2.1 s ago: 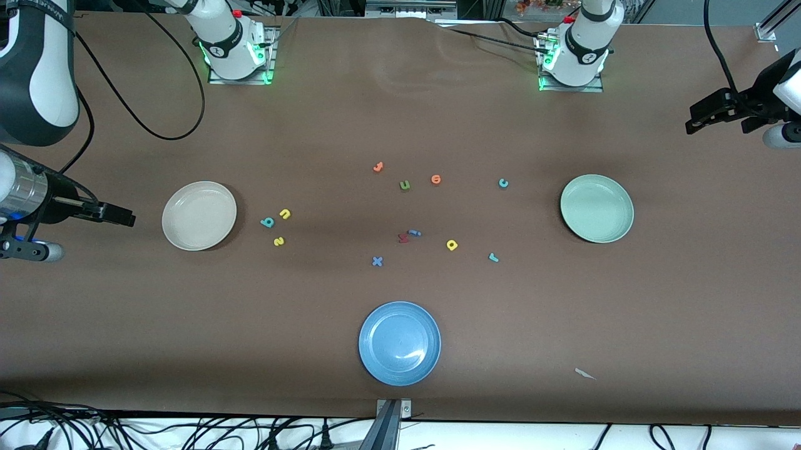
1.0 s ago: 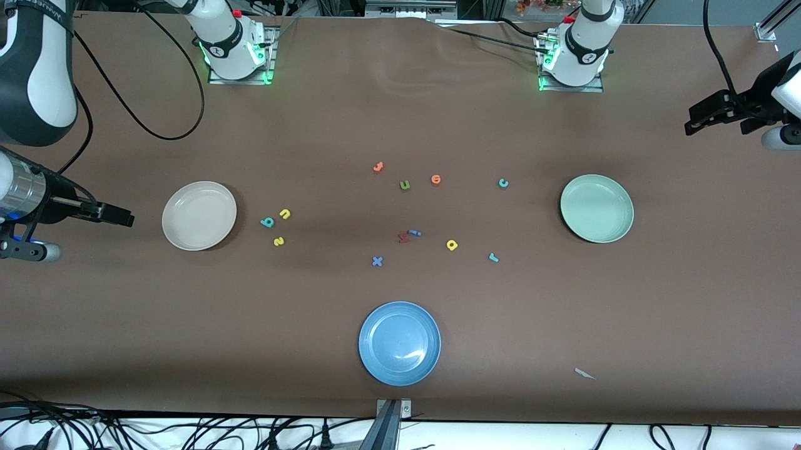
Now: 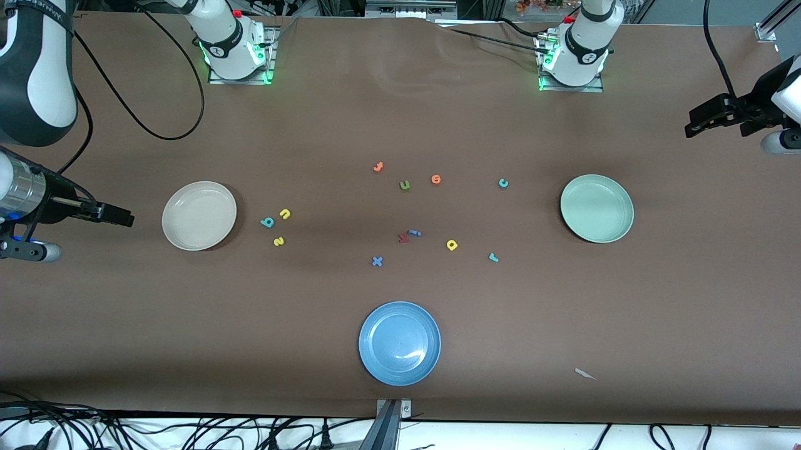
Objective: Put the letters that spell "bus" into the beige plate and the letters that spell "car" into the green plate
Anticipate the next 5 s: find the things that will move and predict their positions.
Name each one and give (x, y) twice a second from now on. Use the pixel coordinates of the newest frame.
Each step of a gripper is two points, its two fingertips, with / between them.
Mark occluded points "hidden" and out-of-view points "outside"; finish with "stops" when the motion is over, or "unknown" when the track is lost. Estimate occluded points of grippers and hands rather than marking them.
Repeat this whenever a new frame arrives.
robot's left gripper: (687, 130)/(737, 129) (687, 130)/(737, 129) (686, 130)/(736, 129) (686, 130)/(736, 129) (686, 130)/(736, 129) (686, 130)/(736, 129) (686, 130)/(736, 129) (686, 130)/(736, 129) (686, 130)/(736, 129) (685, 130)/(735, 129) (673, 138)/(722, 137)
robot's right gripper: (88, 214)/(131, 222) (88, 214)/(131, 222) (88, 214)/(131, 222) (88, 214)/(131, 222) (88, 214)/(131, 222) (88, 214)/(131, 222) (88, 214)/(131, 222) (89, 214)/(132, 222) (89, 214)/(132, 222) (97, 214)/(140, 222) (160, 212)/(198, 226)

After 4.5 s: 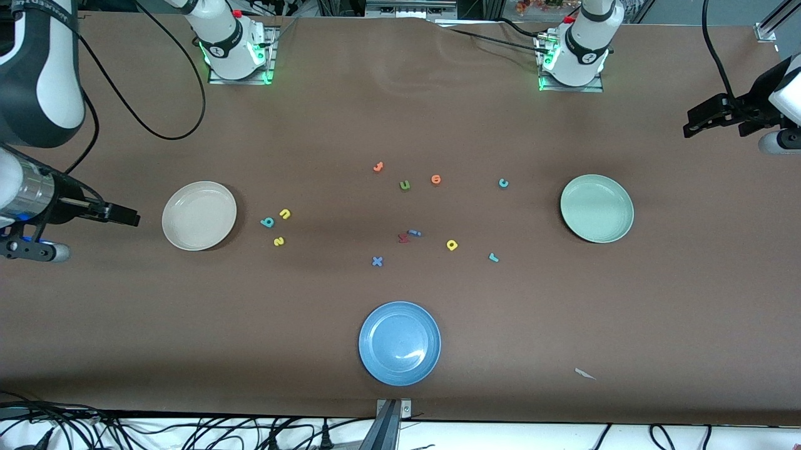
robot's left gripper: (685, 130)/(735, 129) (674, 136)/(724, 136) (661, 149)/(708, 149) (624, 164)/(666, 166) (571, 181)/(608, 185) (536, 189)/(570, 196) (509, 190)/(540, 197) (495, 181)/(525, 188) (495, 175)/(524, 182) stops
robot's right gripper: (95, 214)/(138, 221) (155, 212)/(194, 226) (236, 202)/(266, 225) (273, 197)/(296, 218) (272, 197)/(293, 217) (273, 200)/(293, 218) (276, 205)/(293, 220) (280, 210)/(291, 220) (282, 210)/(289, 216) (233, 215)/(242, 221) (177, 213)/(186, 217)

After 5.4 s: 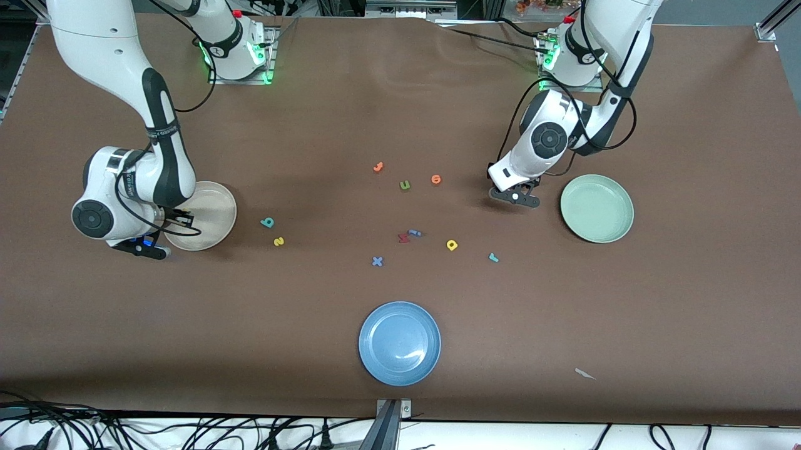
robot's left gripper: (496, 179)/(514, 184) (498, 180)/(511, 184) (500, 182)/(509, 184) (546, 203)/(555, 205) (594, 204)/(606, 208) (576, 206)/(593, 212) (509, 230)/(529, 237) (497, 259)/(515, 265) (486, 258)/(505, 264) stops
robot's right gripper: (175, 211)/(189, 215) (183, 212)/(217, 219) (233, 213)/(266, 215) (243, 216)/(275, 217) (251, 217)/(280, 220) (256, 216)/(281, 219) (260, 218)/(282, 220) (262, 219)/(280, 221) (265, 220)/(277, 221) (252, 216)/(265, 218) (196, 208)/(209, 211)

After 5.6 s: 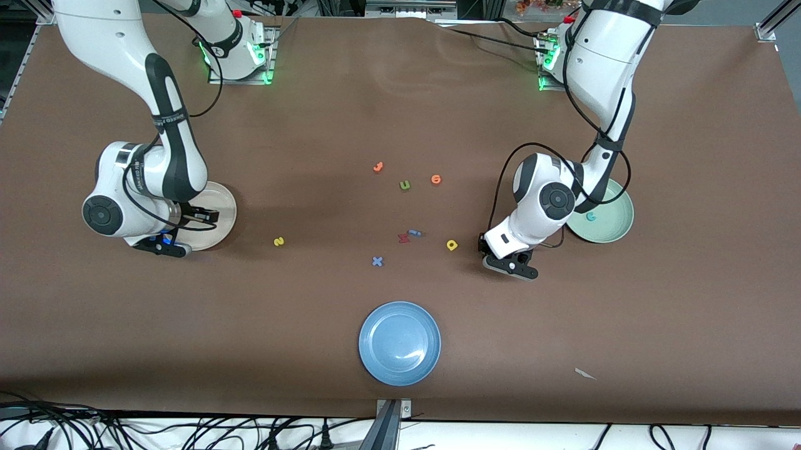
yellow letter s: (279, 241) (279, 241) (279, 241) (279, 241) (279, 241) (279, 241) hidden hidden hidden (204, 194) (204, 194)
robot's left gripper: (486, 253)/(500, 258) (486, 253)/(497, 257) (512, 247)/(523, 251) (590, 230)/(601, 233) (594, 201)/(613, 207) (543, 210)/(564, 216) (485, 234)/(505, 239) (466, 245)/(487, 250) (445, 239)/(466, 243) stops
robot's right gripper: (191, 209)/(215, 214) (218, 222)/(252, 229) (252, 233)/(284, 234) (262, 238)/(291, 237) (265, 240)/(289, 239) (272, 241)/(284, 241) (264, 237)/(273, 237) (206, 203)/(216, 205) (194, 187)/(205, 189) (157, 185)/(190, 191) (93, 196)/(136, 202)

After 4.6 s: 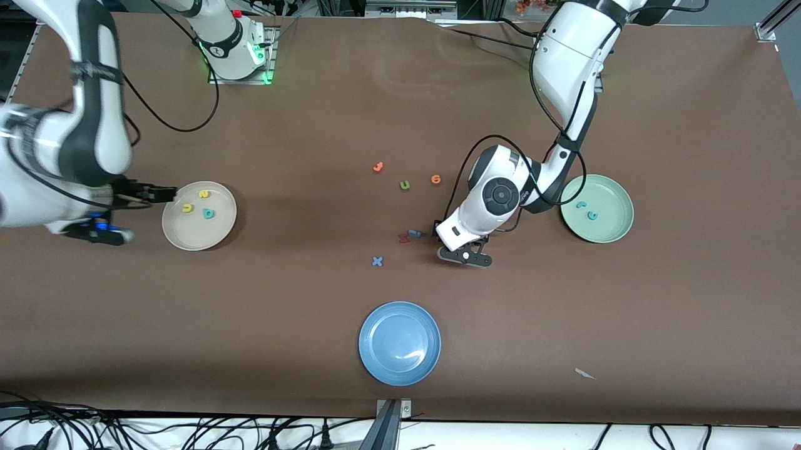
robot's left gripper: (441, 236)/(463, 240) (444, 237)/(464, 241) (449, 241)/(468, 244) (450, 241)/(466, 244) (450, 242)/(462, 244) (458, 247)/(470, 249) (545, 248)/(558, 252) (605, 210)/(617, 214) (604, 202)/(628, 210) (629, 192)/(666, 203) (681, 156)/(727, 170)
robot's right gripper: (138, 185)/(174, 191) (91, 199)/(135, 205) (97, 205)/(141, 210) (107, 215)/(148, 220) (86, 221)/(130, 224) (92, 218)/(135, 222) stops

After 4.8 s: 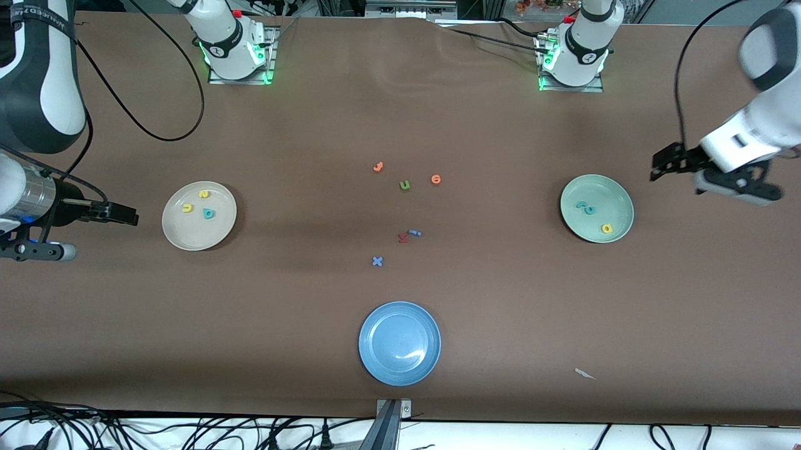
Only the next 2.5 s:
robot's left gripper: (651, 177)/(692, 189) (702, 139)/(752, 150) (686, 129)/(741, 133) (688, 130)/(743, 128) (684, 126)/(737, 125) (682, 125)/(735, 124)

